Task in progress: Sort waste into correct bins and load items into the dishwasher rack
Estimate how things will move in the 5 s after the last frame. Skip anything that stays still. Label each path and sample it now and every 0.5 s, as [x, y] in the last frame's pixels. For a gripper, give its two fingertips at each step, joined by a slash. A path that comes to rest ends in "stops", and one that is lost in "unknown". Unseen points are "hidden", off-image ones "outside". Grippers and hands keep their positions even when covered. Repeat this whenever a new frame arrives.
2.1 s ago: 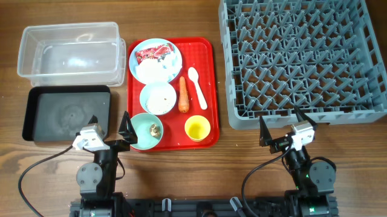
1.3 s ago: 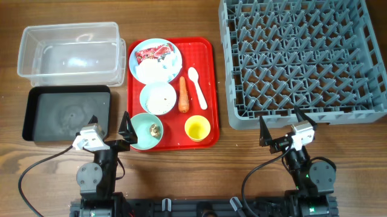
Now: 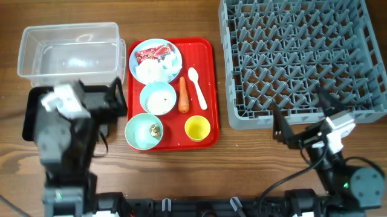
crumpled white napkin: [156, 69] [156, 69] [156, 69] [159, 68] [159, 57] [121, 46] [84, 60] stops
red wrapper: [154, 53] [154, 53] [154, 53] [155, 53] [152, 54] [152, 55] [152, 55] [152, 55] [152, 56] [137, 55] [77, 40]
robot's left gripper: [83, 82]/[118, 79] [108, 24]/[144, 23] [142, 56]/[169, 52] [149, 68]/[172, 63] [158, 56]/[158, 56] [85, 25]/[85, 25] [66, 32]/[95, 18] [145, 38]/[172, 44] [150, 55]/[169, 60] [152, 51]/[152, 51] [71, 41]/[95, 33]
robot's right gripper: [268, 107]/[310, 90] [255, 75]/[290, 61] [243, 82]/[271, 71] [245, 83]/[273, 74] [247, 86]/[274, 78] stops

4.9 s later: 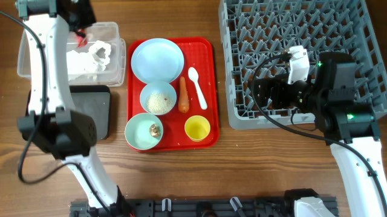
red wrapper: [80, 37] [65, 53] [56, 63] stops
light blue bowl: [158, 98] [158, 98] [158, 98] [158, 98] [157, 98] [149, 97] [129, 94] [100, 95] [83, 97] [77, 96] [69, 97]
white rice: [159, 102] [159, 102] [159, 102] [159, 102] [159, 102] [149, 101] [129, 98] [97, 101] [79, 108] [75, 115] [73, 121]
robot's left gripper: [80, 22]/[89, 20] [74, 46]/[100, 34] [128, 72]/[153, 66] [173, 87]/[189, 87] [172, 96]/[179, 96] [173, 97]/[173, 97] [181, 82]/[181, 82] [105, 83]/[105, 83] [81, 87]/[81, 86] [66, 86]/[66, 86] [50, 89]/[50, 89]

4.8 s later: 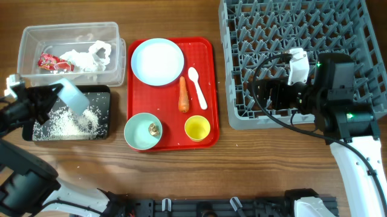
light blue bowl: [73, 96] [65, 98] [63, 97] [108, 89] [159, 89] [157, 97] [158, 98] stops
mint green bowl: [144, 131] [144, 131] [144, 131] [144, 131] [144, 131] [144, 131] [144, 131] [144, 132] [144, 120] [114, 102] [87, 91]
brown food scrap: [154, 130] [154, 130] [154, 130] [154, 130] [154, 130] [154, 130] [154, 130] hidden [139, 116] [109, 106] [84, 99]
robot's left gripper: [62, 86]/[62, 86] [46, 89]/[46, 89] [47, 89]/[47, 89] [105, 66]/[105, 66] [176, 86]/[176, 86] [161, 94]/[174, 93] [157, 111]/[178, 109] [163, 129]/[170, 128] [166, 125]/[166, 125] [127, 87]/[127, 87] [81, 81]/[81, 81]

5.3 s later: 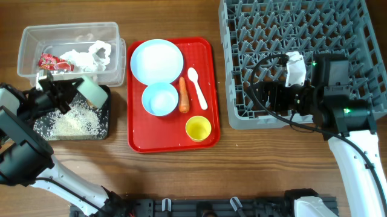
mint green bowl: [91, 92] [85, 91] [96, 116] [118, 122] [140, 128] [149, 130] stops
brown food scrap: [91, 104] [98, 116] hidden hidden [98, 116] stops
yellow cup: [198, 128] [198, 128] [198, 128] [198, 128] [198, 128] [198, 128] [198, 128] [198, 128] [199, 114] [198, 90] [197, 66]
robot's left gripper: [83, 80]/[83, 80] [74, 79]/[74, 79] [105, 101]/[105, 101] [151, 125]/[151, 125] [167, 127]/[167, 127] [160, 129]/[173, 129] [173, 109]/[192, 110] [182, 119]/[199, 121] [188, 129]/[188, 129] [184, 72]/[184, 72] [186, 71]/[186, 71]
robot's right gripper: [245, 91]/[273, 87] [245, 91]/[273, 87] [245, 90]/[273, 85] [245, 90]/[273, 85] [245, 90]/[273, 85] [245, 88]/[273, 83] [245, 86]/[273, 82] [245, 86]/[273, 82] [245, 87]/[273, 82] [236, 77]/[260, 67] [207, 86]/[217, 63]

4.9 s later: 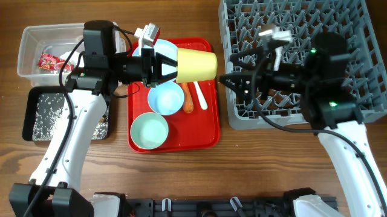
yellow cup: [197, 65] [198, 69] [197, 69] [232, 67] [257, 74] [268, 96] [265, 102] stops
robot's left gripper: [186, 69]/[186, 69] [189, 74]/[189, 74] [189, 74]/[189, 73] [188, 72]/[190, 66] [157, 84]/[174, 74] [143, 87]/[163, 77] [143, 87]/[163, 77] [136, 96]/[159, 88] [136, 97]/[159, 92] [133, 100]/[154, 93] [117, 102]/[138, 89]
robot's right gripper: [215, 83]/[226, 61] [194, 85]/[199, 65] [194, 84]/[198, 70] [237, 64]/[242, 57] [273, 76]/[292, 78] [264, 94]/[283, 96] [257, 81]/[284, 84] [216, 67]/[241, 64] [190, 70]/[214, 67] [184, 69]/[202, 67] [174, 91]/[184, 90]

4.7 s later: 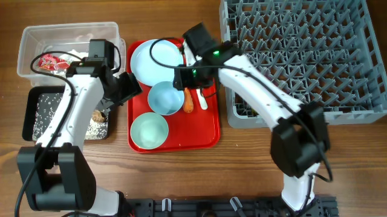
light blue bowl: [166, 98] [170, 98] [173, 97] [172, 96] [189, 72] [209, 45] hidden [263, 3] [261, 5] [248, 14] [241, 21]
orange carrot: [187, 95] [191, 94] [195, 93] [196, 92] stops
white plastic spoon: [198, 87] [200, 87] [202, 87] [203, 87] [205, 87] stops
robot's left gripper: [120, 103]/[139, 91] [115, 100]/[136, 86] [102, 101]/[125, 83] stops
robot's right gripper: [175, 84]/[189, 83] [176, 92]/[187, 91] [178, 83]/[192, 81] [186, 87]/[193, 86] [199, 78]/[199, 78] [263, 17]/[263, 17] outside outside outside [238, 6]/[244, 3] [224, 11]/[242, 4]

